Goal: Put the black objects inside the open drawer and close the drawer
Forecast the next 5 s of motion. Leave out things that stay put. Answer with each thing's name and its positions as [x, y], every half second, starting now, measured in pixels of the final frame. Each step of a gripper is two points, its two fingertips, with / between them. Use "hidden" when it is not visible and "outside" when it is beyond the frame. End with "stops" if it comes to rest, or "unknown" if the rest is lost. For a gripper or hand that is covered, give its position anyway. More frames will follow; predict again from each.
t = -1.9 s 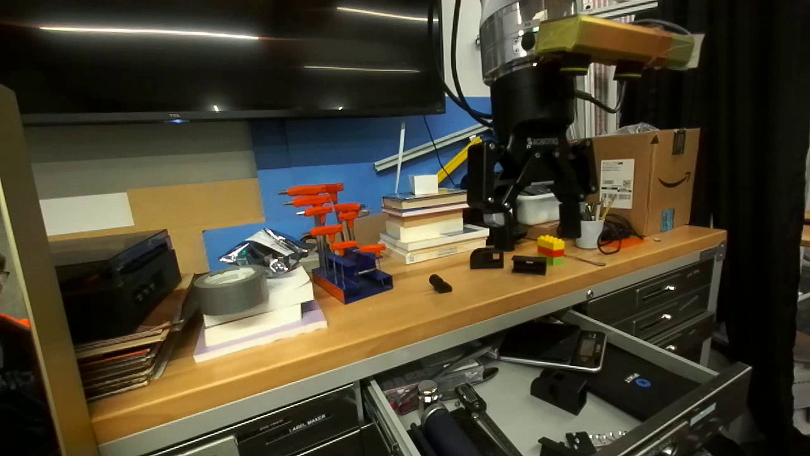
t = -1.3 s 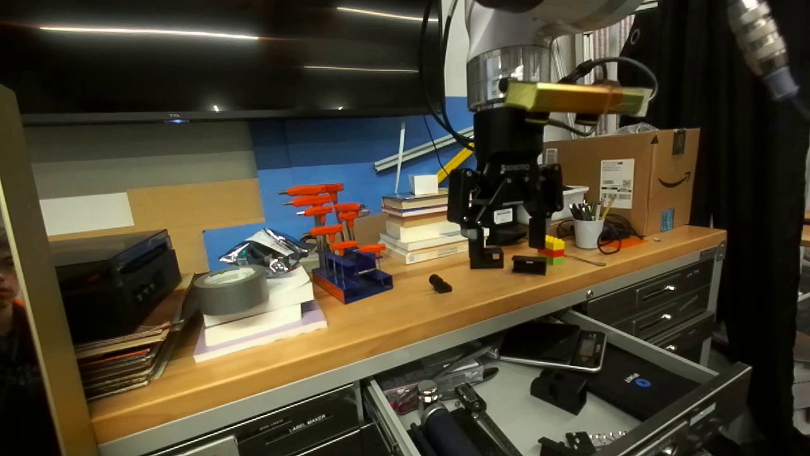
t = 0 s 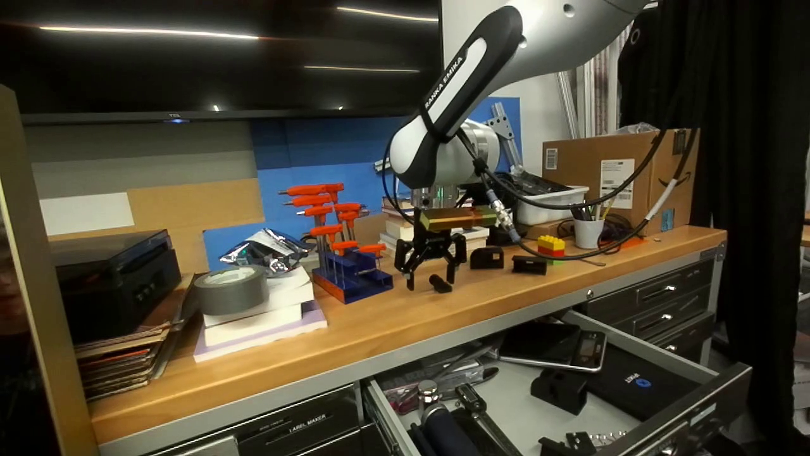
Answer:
small black oblong piece: [439, 284] [439, 284] [439, 284] [439, 284] [441, 282] [449, 284] [470, 297] [491, 309] [499, 333] [486, 373] [474, 414]
gripper: [449, 282]/[413, 289] [461, 273]/[426, 280] [458, 280]/[422, 288] [460, 280]/[424, 288] [454, 285]/[428, 290] [450, 286]/[438, 288] [475, 278]/[462, 281] [505, 291]/[490, 294] [512, 360]/[495, 361] [505, 405]/[487, 407] [520, 407]/[473, 411]

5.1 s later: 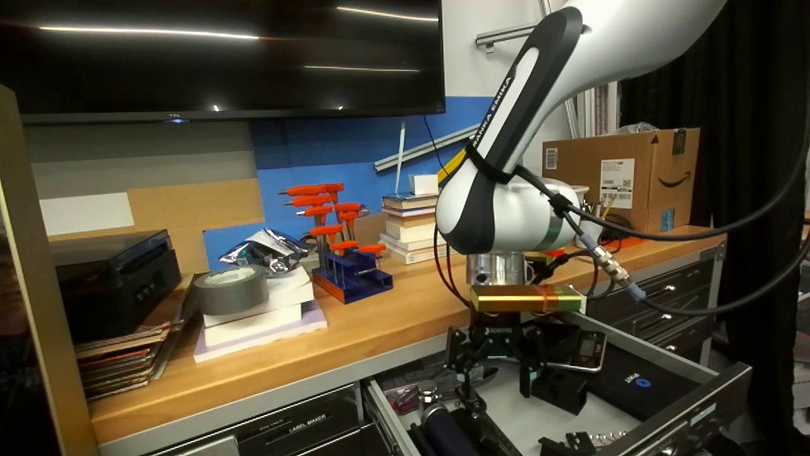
gripper: [523, 397]/[470, 400] [512, 299]/[464, 301] [493, 227]/[450, 229] [484, 234]/[446, 237] [496, 235]/[462, 239] [504, 241]/[471, 246] [514, 244]/[481, 249] [520, 253]/[486, 259] [518, 258]/[483, 264] [518, 261]/[483, 267] [510, 263]/[476, 270]

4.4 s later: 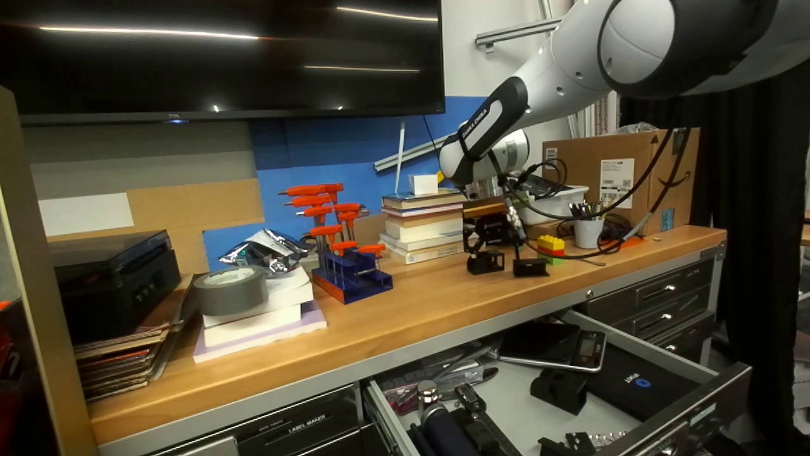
black rounded bracket: [486, 262] [484, 262] [478, 262] [475, 261] [480, 263] [483, 274] [501, 319] [510, 375] [498, 396] [497, 381] [500, 377]
gripper: [518, 261]/[483, 267] [513, 263]/[478, 270] [501, 264]/[472, 270] [496, 264]/[474, 268] [501, 269]/[478, 273] [507, 272]/[481, 275] [525, 319]/[493, 321] [547, 386]/[511, 390] [521, 404]/[486, 409] [510, 385]/[478, 389] [528, 374]/[498, 379]

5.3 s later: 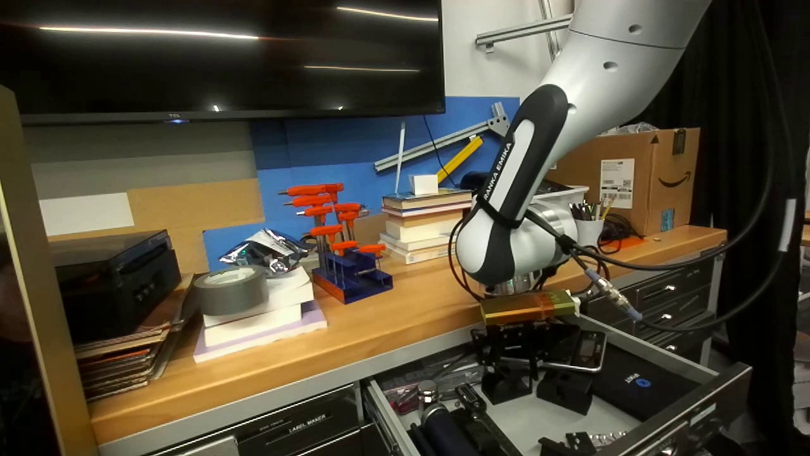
gripper: [533, 378]/[500, 383] [537, 373]/[491, 379] [528, 324]/[481, 330] [519, 261]/[473, 266] [536, 239]/[494, 245] [547, 256]/[508, 262] [546, 257]/[509, 262] [544, 253]/[508, 258] [545, 255]/[509, 261] stops

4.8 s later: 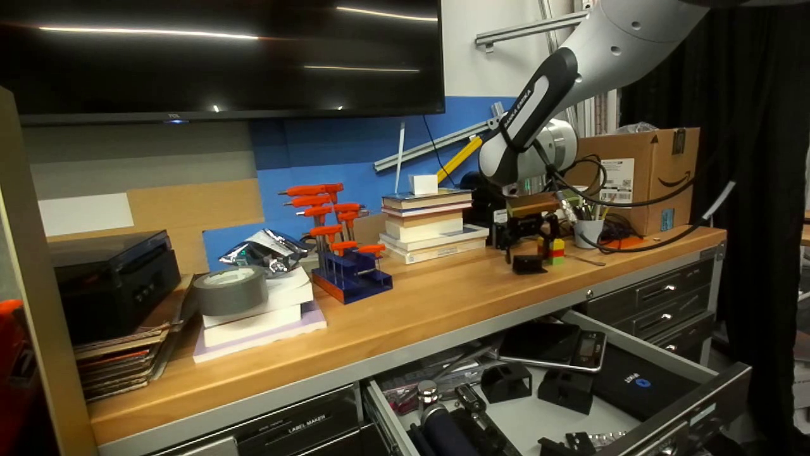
black U-shaped bracket: [529, 265] [529, 260] [530, 257] [530, 257] [527, 258] [524, 271] [521, 309] [517, 346] [510, 371] [510, 380] [515, 398]
gripper: [546, 256]/[511, 263] [548, 257]/[514, 264] [549, 259]/[515, 267] [545, 262]/[520, 267] [541, 265]/[525, 268] [536, 266]/[518, 269] [547, 284]/[525, 285] [543, 360]/[516, 360] [521, 388]/[495, 385] [521, 399]/[496, 393] [531, 403]/[500, 396]

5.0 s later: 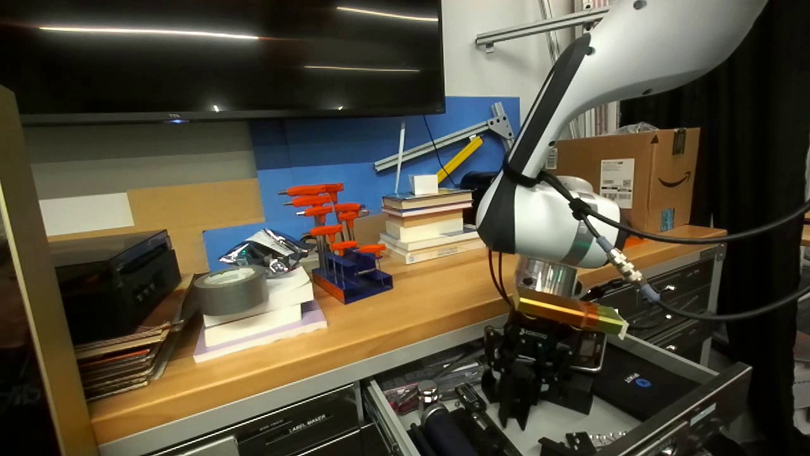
black U-shaped bracket: [515, 398] [514, 399] [513, 400] [513, 400] [513, 400] [513, 400] [513, 400] [526, 400] [555, 396] stops
gripper: [531, 403]/[500, 396] [546, 394]/[494, 382] [544, 378]/[492, 377] [543, 369]/[491, 381] [551, 380]/[501, 401] [542, 385]/[492, 407] [542, 363]/[495, 383] [557, 367]/[511, 387] [589, 349]/[543, 370] [629, 343]/[578, 361] [640, 364]/[586, 381]

